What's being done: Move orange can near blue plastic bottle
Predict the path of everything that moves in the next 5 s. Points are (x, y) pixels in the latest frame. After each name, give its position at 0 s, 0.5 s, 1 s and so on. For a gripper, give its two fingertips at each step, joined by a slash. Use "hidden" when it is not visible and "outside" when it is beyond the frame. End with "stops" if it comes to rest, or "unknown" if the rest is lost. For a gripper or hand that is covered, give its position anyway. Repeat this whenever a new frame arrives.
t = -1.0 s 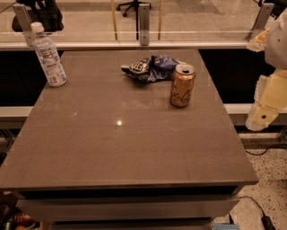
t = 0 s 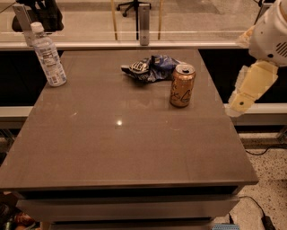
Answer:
orange can: (182, 85) (182, 85) (182, 85) (182, 85) (181, 85) (181, 84) (184, 81) (186, 78) (187, 69) (179, 51) (170, 37)
robot gripper: (231, 113)/(237, 42) (209, 106)/(220, 45) (191, 105)/(204, 50) (181, 109)/(193, 59) (175, 111)/(187, 67) (174, 110)/(185, 72) (176, 103)/(185, 73) (178, 95)/(185, 74) (178, 84)/(185, 66) (170, 69)/(177, 49) (163, 56)/(168, 36)

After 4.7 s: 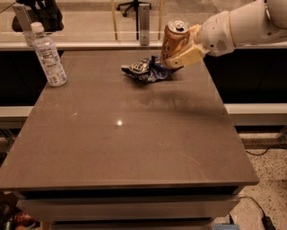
orange can: (175, 44) (167, 34) (156, 32) (140, 35) (118, 40) (100, 48) (82, 53) (71, 57) (67, 61) (65, 64) (65, 64)
robot gripper: (167, 62)/(174, 43) (160, 53)/(166, 33) (150, 52)/(155, 31) (136, 56)/(140, 34) (116, 61)/(120, 39) (98, 67)/(101, 46) (79, 71)/(84, 51) (68, 73)/(74, 54) (63, 76)/(70, 58) (61, 78)/(68, 60) (61, 78)/(68, 60)

